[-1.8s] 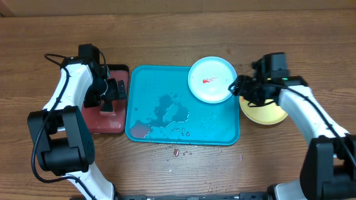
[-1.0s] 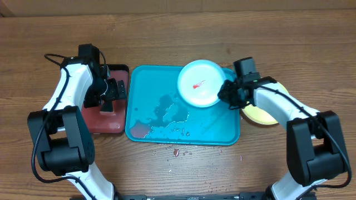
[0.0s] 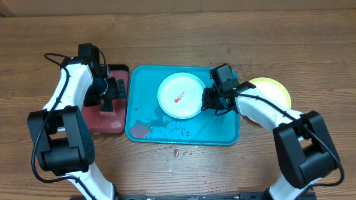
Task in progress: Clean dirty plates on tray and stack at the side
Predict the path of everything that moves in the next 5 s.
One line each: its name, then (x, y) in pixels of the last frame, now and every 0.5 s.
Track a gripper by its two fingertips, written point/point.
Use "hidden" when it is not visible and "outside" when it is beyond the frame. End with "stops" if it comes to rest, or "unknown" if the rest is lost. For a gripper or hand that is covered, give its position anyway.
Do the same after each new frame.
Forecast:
green and pink sponge: (108, 102) (108, 102) (108, 102) (108, 102) (108, 101) (106, 94) (104, 91) (100, 93) (100, 93) (129, 90) (159, 87)
robot's left gripper: (98, 102)/(123, 96) (98, 100)/(123, 94) (102, 97)/(119, 93) (104, 102)/(116, 100) (107, 103)/(108, 103) (111, 96)/(111, 96) (103, 93)/(103, 93) (101, 95)/(101, 94) (102, 94)/(102, 94) (106, 104)/(106, 104) (159, 90)/(159, 90)

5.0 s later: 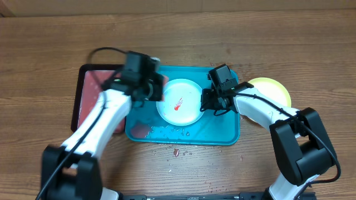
light blue plate: (180, 102) (180, 103) (180, 103) (180, 103) (180, 103) (180, 103) (181, 102) (183, 101) (188, 95) (189, 82) (188, 74)
green and pink sponge: (159, 87) (182, 100) (177, 99) (177, 99) (176, 100) (174, 98) (167, 98) (137, 90) (110, 86) (106, 97) (108, 100)
robot's left gripper: (159, 90)/(159, 90) (182, 103)/(182, 103) (169, 103)/(169, 103) (188, 102)/(188, 102) (170, 106)/(170, 106) (188, 103)/(188, 103) (168, 102)/(168, 102) (144, 80)/(144, 80) (110, 87)/(110, 87) (106, 98)/(106, 98) (93, 101)/(118, 101)
robot's right gripper: (204, 102)/(205, 102) (205, 102)/(205, 102) (205, 102)/(205, 102) (205, 102)/(205, 102) (205, 102)/(205, 102) (205, 102)/(205, 102) (205, 103)/(205, 103) (205, 103)/(205, 103) (212, 90)/(212, 90) (211, 76)/(211, 76) (207, 72)/(207, 72)

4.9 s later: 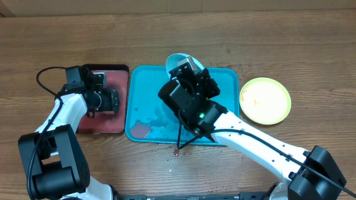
light blue plate: (188, 74) (188, 71) (196, 69) (235, 76) (261, 88) (265, 100) stops
robot's left gripper: (93, 101)/(117, 101) (89, 94)/(115, 92) (93, 102)/(119, 98) (93, 104)/(119, 100) (93, 104)/(119, 100) (95, 111)/(120, 106) (94, 124)/(121, 117) (93, 126)/(123, 125) (92, 128)/(124, 129) stops
robot's right gripper: (207, 72)/(207, 72) (209, 69)/(209, 69) (209, 75)/(209, 75) (252, 82)/(252, 82) (285, 112)/(285, 112) (259, 94)/(271, 105) (222, 104)/(246, 104) (233, 105)/(261, 100) (243, 111)/(273, 106) (247, 107)/(278, 102) (263, 106)/(296, 99)

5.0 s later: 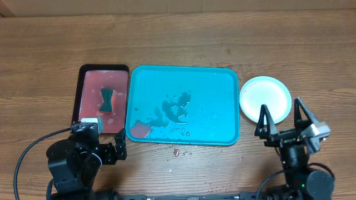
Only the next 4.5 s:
robot's left gripper: (92, 129)/(124, 129) (93, 129)/(124, 129) (93, 129)/(124, 129) (93, 129)/(124, 129) (97, 118)/(129, 123) (98, 111)/(130, 115) (102, 116)/(132, 120) stops
robot's right gripper: (263, 106)/(296, 99) (251, 114)/(281, 110) stops

